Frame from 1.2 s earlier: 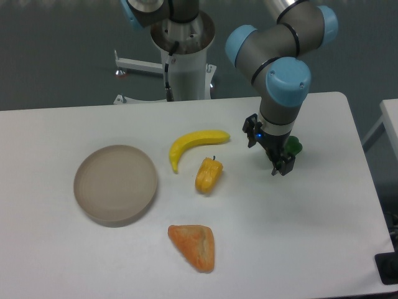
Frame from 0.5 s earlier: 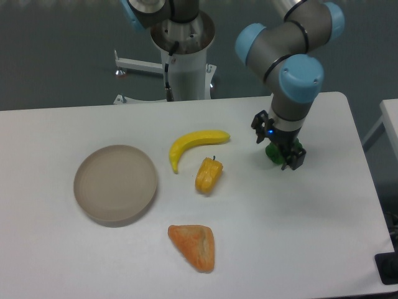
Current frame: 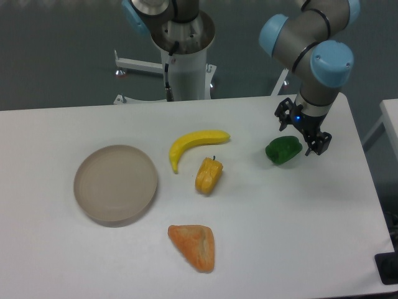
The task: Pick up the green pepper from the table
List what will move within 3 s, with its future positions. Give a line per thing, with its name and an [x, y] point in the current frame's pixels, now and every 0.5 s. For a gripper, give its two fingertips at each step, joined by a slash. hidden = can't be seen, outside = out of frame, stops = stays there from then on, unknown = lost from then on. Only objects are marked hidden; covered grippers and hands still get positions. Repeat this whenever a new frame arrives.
green pepper: [284, 150] [284, 150] [284, 150] [283, 151] [281, 154] [272, 159] [265, 163]
gripper: [310, 151]/[285, 129] [300, 157]/[279, 133] [288, 156]/[270, 132] [285, 159]/[274, 143] [291, 159]/[284, 150] [274, 164]/[265, 156] [269, 168]/[260, 162]

